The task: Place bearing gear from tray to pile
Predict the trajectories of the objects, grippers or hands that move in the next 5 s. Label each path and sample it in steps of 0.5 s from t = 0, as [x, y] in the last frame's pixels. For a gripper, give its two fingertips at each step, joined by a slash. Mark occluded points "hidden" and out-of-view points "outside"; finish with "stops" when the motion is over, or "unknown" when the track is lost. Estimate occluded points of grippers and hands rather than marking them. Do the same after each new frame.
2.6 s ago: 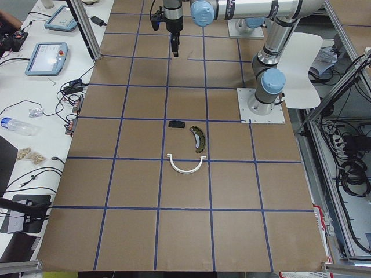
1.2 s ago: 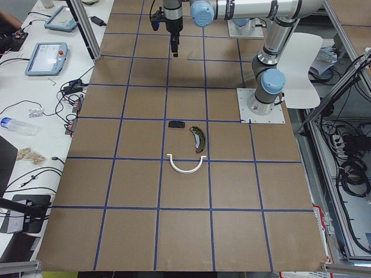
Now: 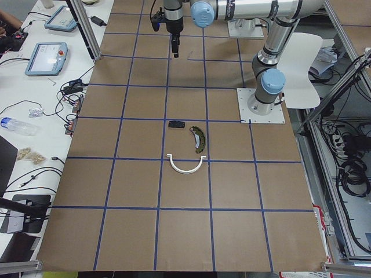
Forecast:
robot's right gripper: outside outside outside outside outside [168, 9]/[168, 7] [171, 38]/[171, 36] [177, 59]/[177, 57] [175, 56]/[174, 50] [167, 18]/[163, 10] outside

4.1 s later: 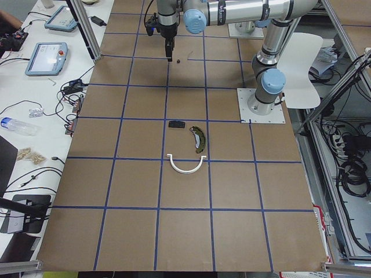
small black bearing gear: [178, 61] [178, 61] [178, 61] [178, 61] [178, 61] [178, 61] [176, 62] [174, 62] [169, 70] [162, 89] [161, 111]
robot's left gripper: [171, 62]/[172, 50] [170, 58]/[171, 47] [174, 54]/[175, 44] [176, 59]/[178, 49] [179, 64]/[181, 55] [179, 64]/[180, 58] [179, 64]/[180, 59] [178, 63]/[179, 61] [168, 65]/[168, 62] [159, 84]/[159, 81] [162, 114]/[162, 110]
robot's right gripper: [172, 51]/[172, 44] [168, 13]/[163, 5] outside outside outside outside outside outside outside outside outside

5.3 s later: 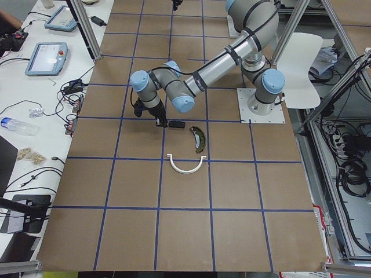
small black bearing gear: [165, 126] [170, 130] [176, 134] stops
small black bearing gear: [174, 9] [176, 30] [178, 50] [181, 68] hidden hidden hidden [181, 72] stops
robot's left gripper: [166, 127]/[166, 123] [173, 131]/[173, 128] [178, 135]/[178, 132] [179, 136]/[179, 132] [178, 138]/[178, 129] [163, 119]/[164, 105] [159, 80]/[161, 69] [170, 67]/[172, 57] [178, 73]/[179, 63] [181, 75]/[182, 67] [182, 75]/[183, 68]
robot's right gripper: [176, 9]/[175, 8] [173, 27]/[173, 25] [179, 51]/[178, 50] [183, 65]/[182, 63] [174, 54]/[174, 45] [165, 14]/[165, 6] outside outside outside stops

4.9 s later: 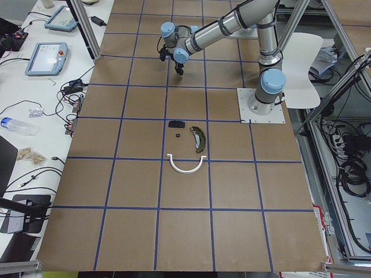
small black bearing gear: [181, 72] [181, 72] [181, 73] [175, 86] [170, 99] [165, 113] [172, 135] [174, 137] [176, 140] stops
robot's left gripper: [182, 75]/[183, 68] [183, 75]/[184, 69] [183, 74]/[183, 71] [176, 71]/[177, 68] [164, 82]/[164, 79] [167, 117]/[167, 113] [173, 136]/[173, 132] [174, 138]/[175, 135] [176, 139]/[177, 136] stops

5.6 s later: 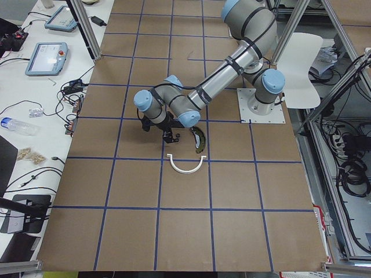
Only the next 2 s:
robot's left gripper: [175, 141]/[176, 126] [160, 114]/[162, 100] [156, 74]/[159, 60] [169, 52]/[172, 40] [180, 53]/[182, 41]

